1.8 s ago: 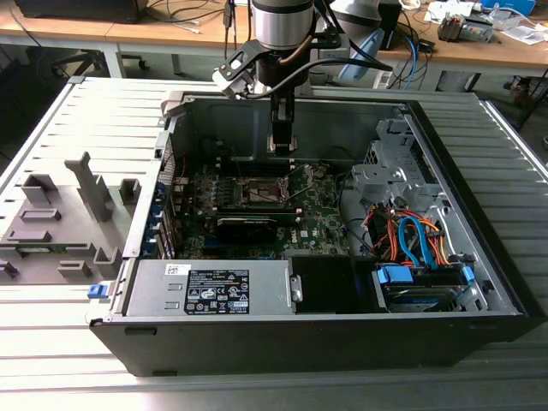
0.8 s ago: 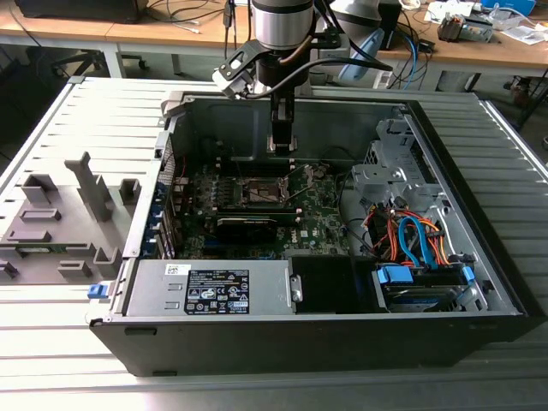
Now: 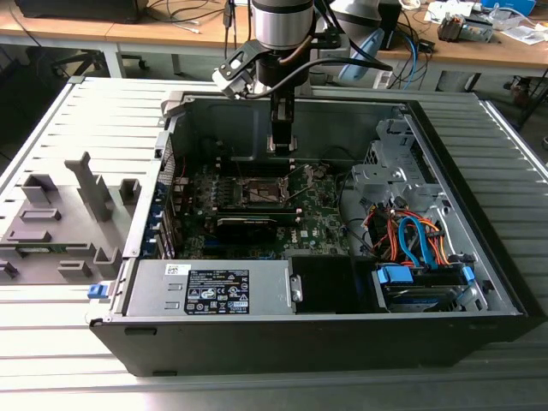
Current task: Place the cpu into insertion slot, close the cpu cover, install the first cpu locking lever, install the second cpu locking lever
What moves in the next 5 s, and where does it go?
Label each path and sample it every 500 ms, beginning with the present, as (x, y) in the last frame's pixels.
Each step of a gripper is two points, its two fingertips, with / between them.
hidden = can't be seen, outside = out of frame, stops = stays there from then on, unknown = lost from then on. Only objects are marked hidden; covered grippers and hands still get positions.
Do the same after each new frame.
square silver CPU: (282, 144) (281, 145) (281, 145) (280, 146) (280, 147) (280, 147) (280, 147) (279, 153) (279, 155) stops
gripper: (282, 155)/(283, 138) (282, 155)/(283, 138) (282, 155)/(282, 138) (280, 157)/(280, 140) (280, 157)/(280, 140) (280, 157)/(280, 140) (280, 157)/(279, 140) (280, 164)/(279, 147) stops

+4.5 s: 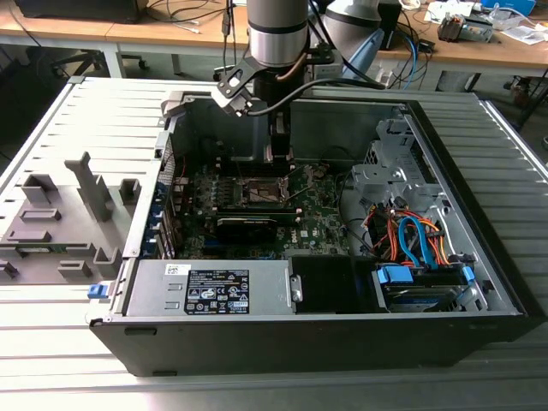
square silver CPU: (279, 155) (279, 157) (278, 160) (277, 162) (277, 165) (277, 166) (276, 167) stops
gripper: (279, 165)/(278, 147) (278, 167)/(277, 150) (278, 168)/(277, 151) (278, 170)/(277, 152) (277, 173)/(276, 156) (277, 176)/(276, 159) (276, 177)/(276, 160) stops

